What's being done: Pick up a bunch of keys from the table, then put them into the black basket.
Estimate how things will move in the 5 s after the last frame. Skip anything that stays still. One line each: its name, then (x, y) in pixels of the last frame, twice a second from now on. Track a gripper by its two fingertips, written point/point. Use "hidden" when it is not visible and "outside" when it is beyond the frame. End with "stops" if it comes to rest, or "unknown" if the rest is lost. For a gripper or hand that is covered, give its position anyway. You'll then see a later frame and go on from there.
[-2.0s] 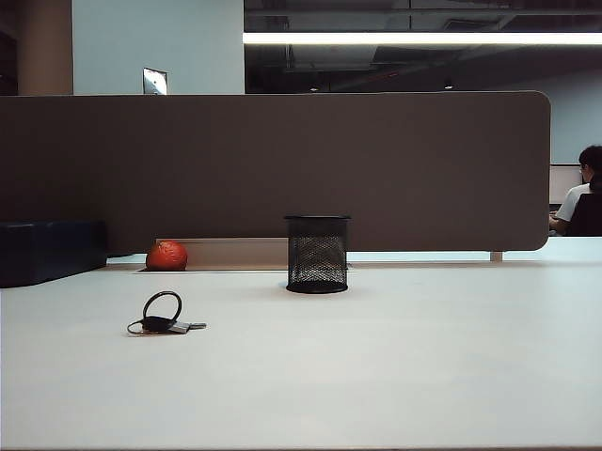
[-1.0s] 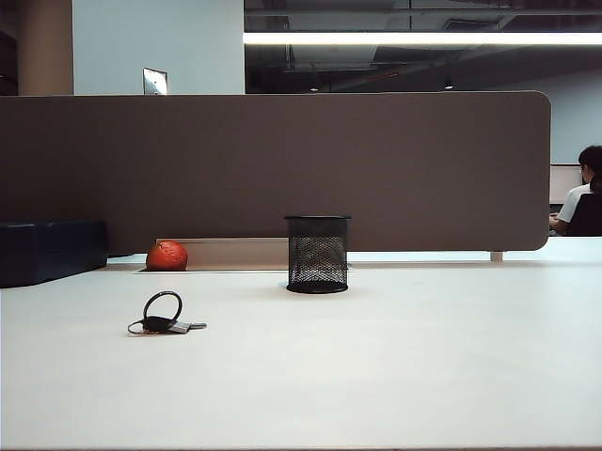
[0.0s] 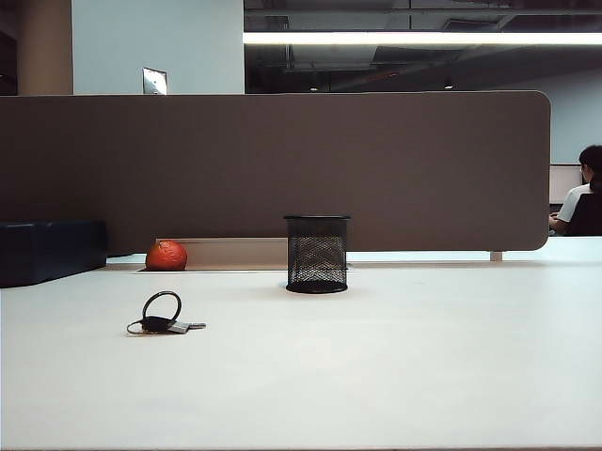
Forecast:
robot's left gripper: outside outside outside (83, 39)/outside (123, 145)/(145, 108) (137, 231)/(161, 215) (145, 265)/(171, 253) (151, 301)/(178, 292) (161, 305)/(188, 300) (167, 317)/(174, 316) (169, 313)/(171, 313)

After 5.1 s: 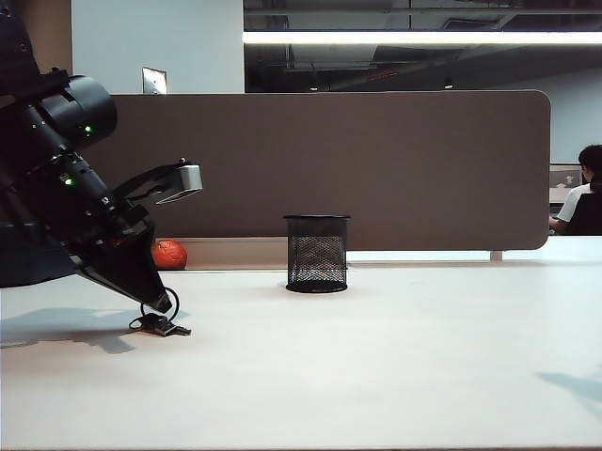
bunch of keys on a black ring: (160, 317) (188, 273) (227, 190) (246, 157) (261, 156) (276, 163) (293, 168) (314, 174) (318, 186) (315, 221) (314, 279)
robot's left gripper: (170, 312)/(171, 312) (199, 258)/(200, 258) (236, 172)/(237, 171) (252, 133)/(253, 132) (268, 139)/(270, 138) (276, 147)/(278, 147) (299, 150)/(300, 149) (319, 160)/(320, 160) (321, 169)/(323, 168) (317, 172)/(326, 166) (315, 173)/(328, 166)

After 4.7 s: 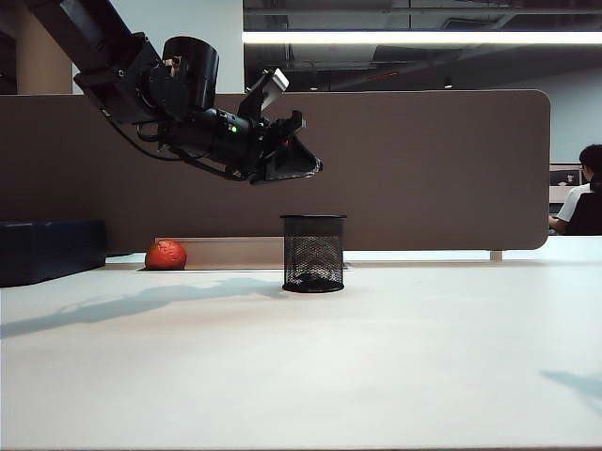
robot's left gripper: (317, 172)/(326, 167) (314, 171)/(327, 163) (298, 149)/(312, 143) (269, 82)/(272, 81) (207, 45)/(208, 44) outside outside outside outside outside outside

